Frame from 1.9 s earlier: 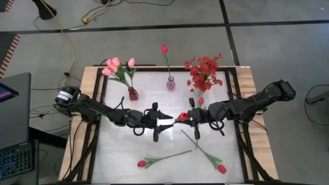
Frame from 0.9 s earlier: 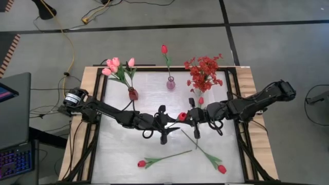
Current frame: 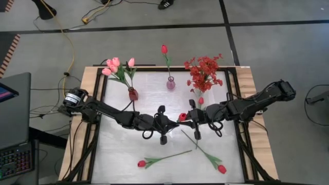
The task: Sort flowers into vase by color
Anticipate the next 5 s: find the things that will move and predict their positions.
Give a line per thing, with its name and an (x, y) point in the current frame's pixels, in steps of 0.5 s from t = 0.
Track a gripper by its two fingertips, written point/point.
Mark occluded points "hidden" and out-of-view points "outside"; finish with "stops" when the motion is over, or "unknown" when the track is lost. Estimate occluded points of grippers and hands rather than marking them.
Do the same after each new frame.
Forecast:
red tulip: (178, 121) (177, 113) (172, 92) (168, 71) (166, 61) (165, 61) (167, 61) (170, 61) (172, 61) (171, 61) (169, 63)
robot's left gripper: (179, 124)/(179, 124) (179, 121)/(179, 121) (177, 92)/(177, 92) (172, 71)/(172, 71) (169, 63)/(169, 63) (169, 63)/(169, 63) (180, 68)/(180, 68) (175, 60)/(175, 60) (174, 62)/(174, 62) (173, 64)/(173, 64) (170, 64)/(172, 65)
robot's right gripper: (177, 123)/(177, 121) (183, 118)/(183, 112) (191, 127)/(191, 119) (192, 130)/(192, 121) (192, 129)/(192, 121) (190, 127)/(191, 119) (190, 127)/(190, 119) (192, 129)/(192, 121) stops

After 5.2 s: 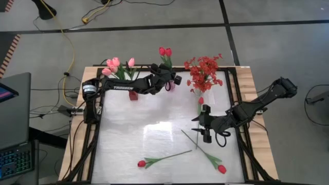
red tulip: (199, 119) (199, 119) (199, 119) (199, 119) (199, 119) (199, 119) (198, 119) (197, 120) (170, 116) (159, 87) (158, 71)
robot's left gripper: (170, 65)/(174, 67) (169, 71)/(173, 74) (169, 82)/(172, 86) (165, 104)/(167, 109) (160, 114)/(160, 119) (160, 121)/(160, 126) (160, 121)/(159, 126) (159, 121)/(159, 126) (159, 121)/(159, 126) (153, 115)/(154, 120) (153, 114)/(153, 119)
robot's right gripper: (192, 129)/(192, 121) (191, 128)/(192, 120) (188, 125)/(189, 116) (185, 123)/(188, 117) (195, 127)/(202, 124) (195, 125)/(202, 122) (196, 125)/(200, 124) (201, 124)/(201, 124) (179, 125)/(179, 125) (158, 90)/(158, 90) (159, 72)/(159, 72)

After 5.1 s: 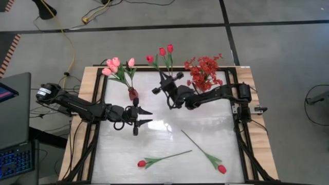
red tulip: (157, 69) (163, 63) (164, 63) (164, 63) (163, 63) (165, 63) (166, 63) (167, 63) stops
robot's right gripper: (160, 70)/(160, 70) (165, 66)/(166, 66) (166, 67)/(167, 66) (166, 67)/(166, 67) (166, 69)/(166, 69) (166, 70)/(167, 69) (169, 69)/(169, 69) (171, 70)/(172, 70) stops

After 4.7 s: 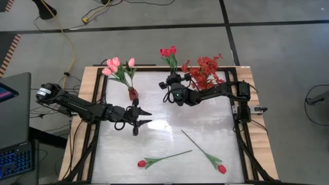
red tulip: (169, 63) (168, 65) (170, 68) (171, 71) stops
red tulip: (160, 159) (160, 159) (160, 159) (160, 159) (160, 159) (160, 159) (160, 159) (160, 159) (160, 159) (161, 158) (165, 151)
robot's left gripper: (152, 115)/(152, 120) (152, 115)/(152, 120) (151, 116)/(152, 121) (151, 114)/(152, 119) (146, 108)/(147, 113) (144, 114)/(145, 119) (148, 135)/(148, 140) (155, 141)/(155, 146) (154, 141)/(154, 145) (154, 141)/(154, 145) (152, 138)/(152, 142)
robot's right gripper: (172, 70)/(173, 69) (171, 70)/(174, 69) (173, 71)/(178, 69) (171, 72)/(175, 69) (166, 80)/(170, 76) (157, 109)/(162, 104) (173, 148)/(173, 140) (170, 162)/(169, 155) (165, 164)/(164, 157) (166, 158)/(166, 155) (167, 152)/(167, 152)

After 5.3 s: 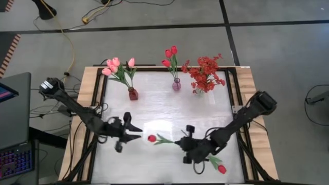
red tulip: (168, 141) (163, 127) (160, 122) (160, 123) (160, 117) (159, 116) (159, 117) (159, 117) (158, 118) (158, 116) (157, 114)
robot's left gripper: (144, 132)/(143, 137) (149, 132)/(148, 136) (164, 131)/(165, 139) (159, 131)/(161, 141) (153, 126)/(154, 136) (152, 126)/(153, 135) (152, 125)/(153, 134) (155, 114)/(156, 123) (160, 111)/(160, 121) (161, 110)/(161, 120) (162, 108)/(162, 119)
robot's right gripper: (175, 142)/(175, 142) (171, 127)/(171, 127) (166, 126)/(166, 126) (166, 126)/(166, 126) (165, 118)/(165, 118) (164, 119)/(164, 119) (164, 119)/(164, 119) (164, 119)/(164, 119) (163, 120)/(163, 120) (163, 118)/(163, 118) (162, 116)/(162, 116)

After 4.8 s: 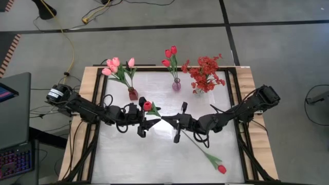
red tulip: (157, 114) (157, 114) (156, 114) (157, 104) (175, 91) (178, 82) (180, 73) (179, 71) (177, 69) stops
robot's left gripper: (161, 109)/(161, 119) (163, 110)/(163, 119) (163, 114)/(163, 114) (163, 105)/(163, 106) (175, 92)/(175, 92) (183, 79)/(183, 79) (182, 73)/(182, 73) (180, 70)/(180, 70) (178, 70)/(178, 70) (178, 71)/(178, 71) (178, 73)/(178, 73)
robot's right gripper: (162, 117)/(162, 117) (162, 116)/(162, 116) (162, 117)/(162, 116) (169, 117)/(172, 110) (186, 106)/(190, 99) (193, 100)/(198, 93) (195, 96)/(200, 90) stops

